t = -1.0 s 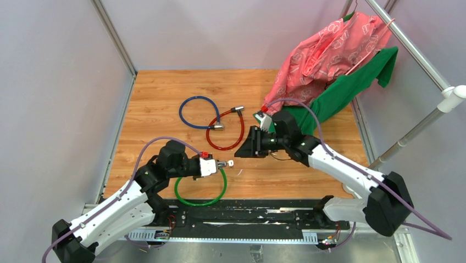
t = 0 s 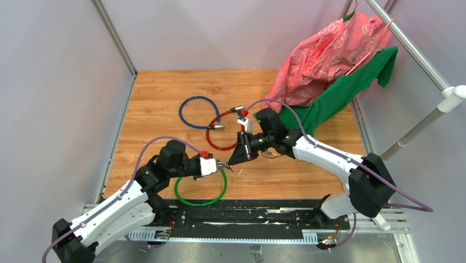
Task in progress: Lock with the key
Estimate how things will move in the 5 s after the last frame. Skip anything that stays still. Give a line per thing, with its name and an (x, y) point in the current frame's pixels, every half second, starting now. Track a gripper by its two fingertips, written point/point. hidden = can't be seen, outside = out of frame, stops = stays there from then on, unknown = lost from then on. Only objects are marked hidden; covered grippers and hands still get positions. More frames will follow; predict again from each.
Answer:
robot's right gripper: (228, 164)/(230, 164) (229, 165)/(229, 165) (235, 164)/(235, 164) (245, 161)/(246, 161) (230, 165)/(233, 164) (229, 167)/(229, 166) (229, 165)/(229, 165) (236, 165)/(236, 165) (245, 170)/(245, 167) (225, 170)/(225, 159) (227, 168)/(227, 166)

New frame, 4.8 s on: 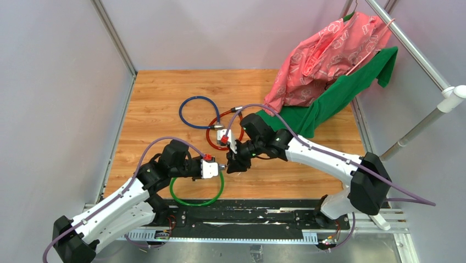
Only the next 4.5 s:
green cable lock: (197, 185) (197, 185) (196, 185) (195, 185) (194, 185) (196, 184) (199, 182) (193, 165) (184, 151) (183, 151)
small metal keys: (229, 168) (234, 169) (238, 170) hidden hidden hidden (266, 156) stops
robot's left gripper: (218, 166)/(218, 170) (217, 166)/(218, 170) (217, 165)/(217, 170) (215, 168)/(215, 172) (215, 167)/(215, 172) (214, 167)/(214, 171) (213, 163)/(214, 167) (201, 132)/(203, 136) (183, 113)/(194, 126) (164, 105)/(182, 117)
robot's right gripper: (227, 172)/(227, 167) (226, 169)/(226, 164) (228, 166)/(228, 165) (257, 164)/(257, 164) (256, 147)/(256, 147) (256, 153)/(263, 144) (253, 144)/(261, 136) (253, 143)/(262, 134) (259, 143)/(268, 135) (273, 144)/(286, 137)

